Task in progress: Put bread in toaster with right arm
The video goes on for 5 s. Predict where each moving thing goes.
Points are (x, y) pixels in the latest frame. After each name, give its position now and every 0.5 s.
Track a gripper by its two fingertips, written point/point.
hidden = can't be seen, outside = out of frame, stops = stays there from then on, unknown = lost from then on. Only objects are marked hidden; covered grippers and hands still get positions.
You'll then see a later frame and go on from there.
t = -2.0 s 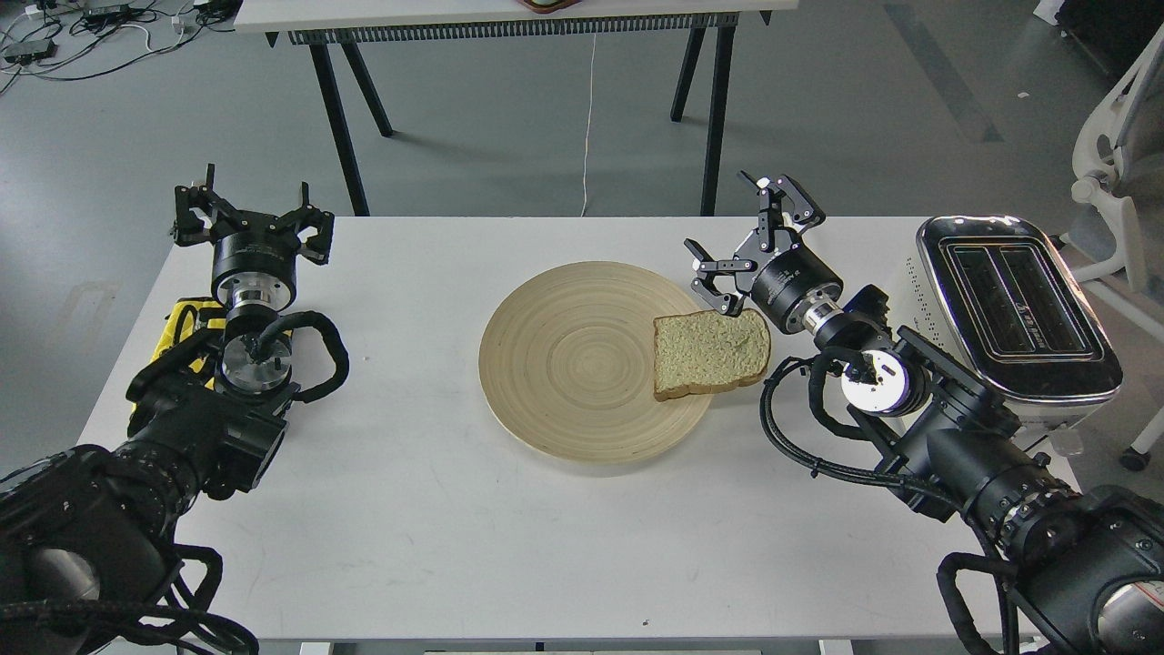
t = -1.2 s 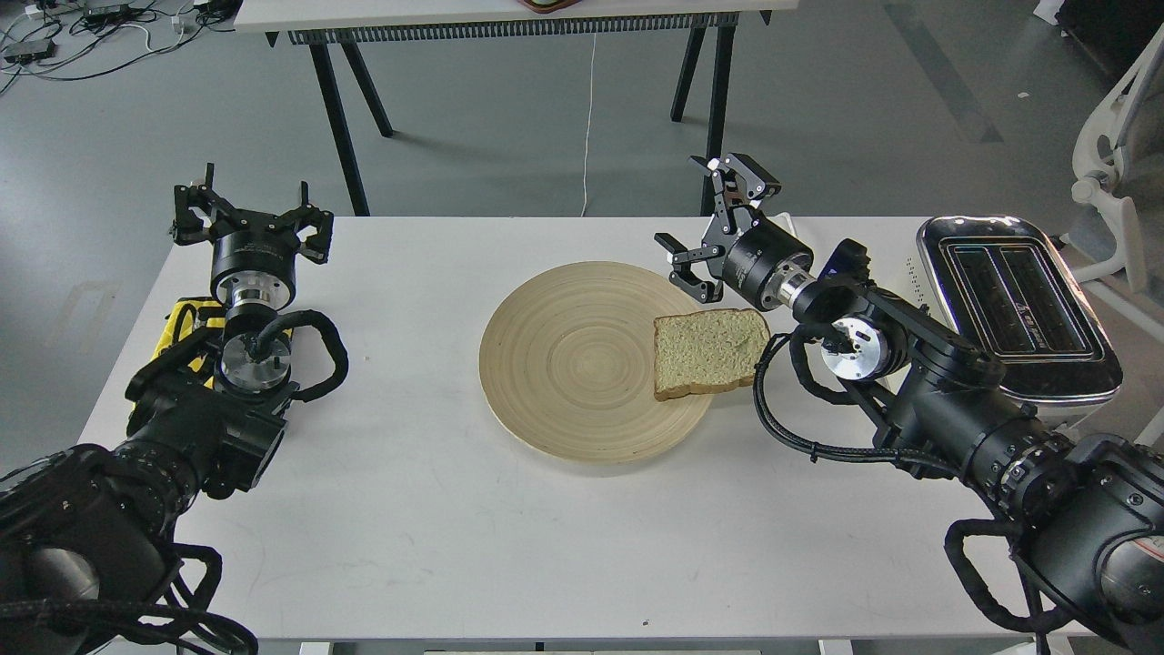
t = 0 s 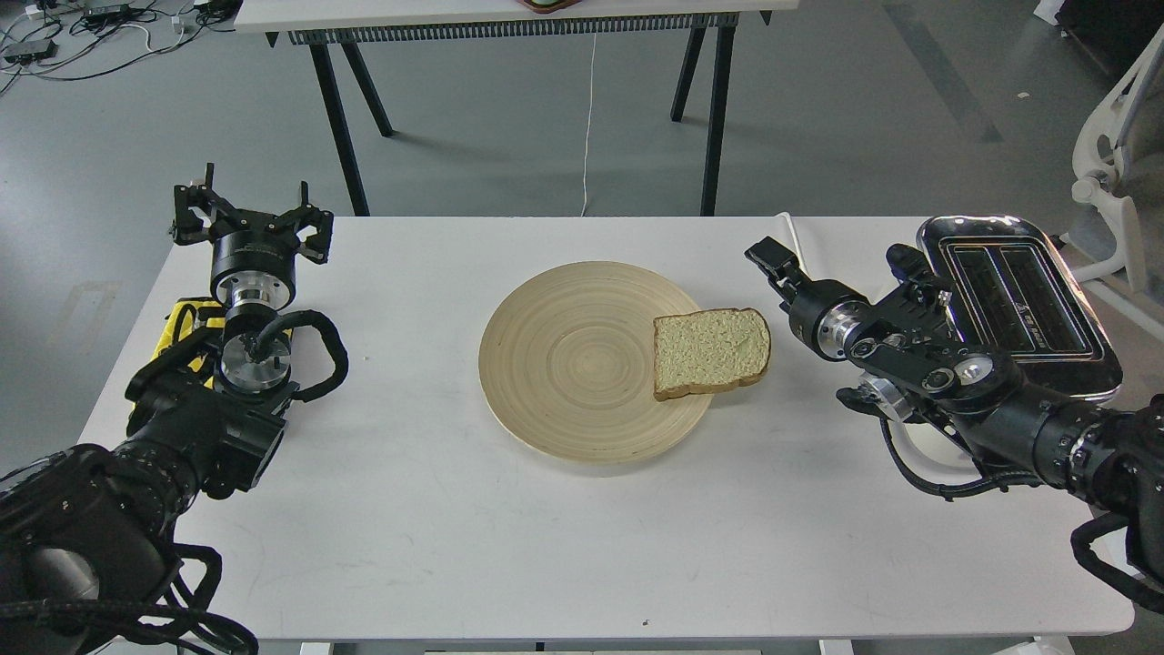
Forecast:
slice of bread: (709, 353) (709, 353) (709, 353) (709, 353) (700, 351) (695, 347) (690, 336) (687, 310) (697, 275) (706, 254) (772, 205)
robot's right gripper: (754, 253)/(785, 301) (750, 272)/(783, 319) (749, 291)/(780, 333) (743, 304)/(763, 327) (749, 308)/(756, 317) (753, 313)/(753, 314) (746, 299)/(746, 299) (737, 271)/(737, 271) (754, 235)/(754, 235) (763, 207)/(763, 207) (833, 165)/(833, 165)

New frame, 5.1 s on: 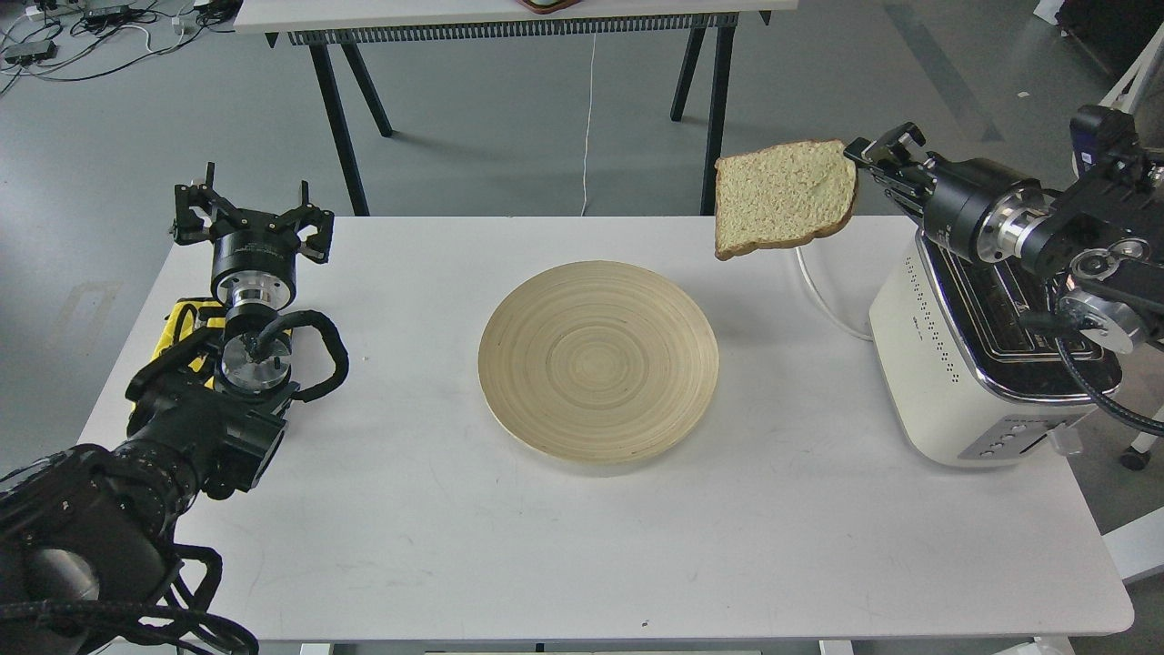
slice of bread: (784, 196) (880, 181) (986, 166) (1067, 169) (1124, 193) (1141, 235) (1102, 250) (1087, 266) (1070, 279) (1039, 286) (1015, 279)
robot's right gripper: (848, 155)/(848, 155) (960, 135)/(960, 135) (1084, 100)/(1084, 100) outside outside outside outside outside (1161, 231)/(1161, 231) (1104, 243)/(1104, 243) (1058, 253)/(1071, 261)

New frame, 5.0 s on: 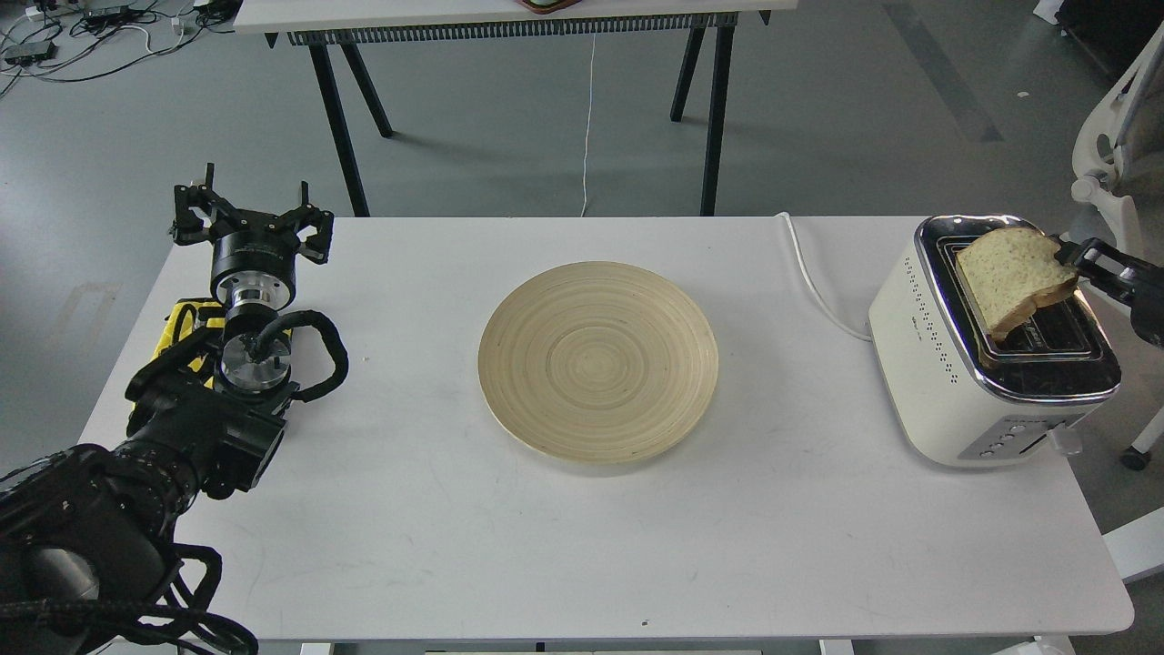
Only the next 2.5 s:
slice of bread: (1015, 278) (1031, 266) hidden hidden hidden (984, 287)
robot's right gripper: (1058, 253)/(1071, 261) (1047, 219)/(1088, 247) (1041, 198)/(1093, 236) (871, 119)/(885, 184) (779, 105)/(741, 181) (788, 137)/(736, 201)

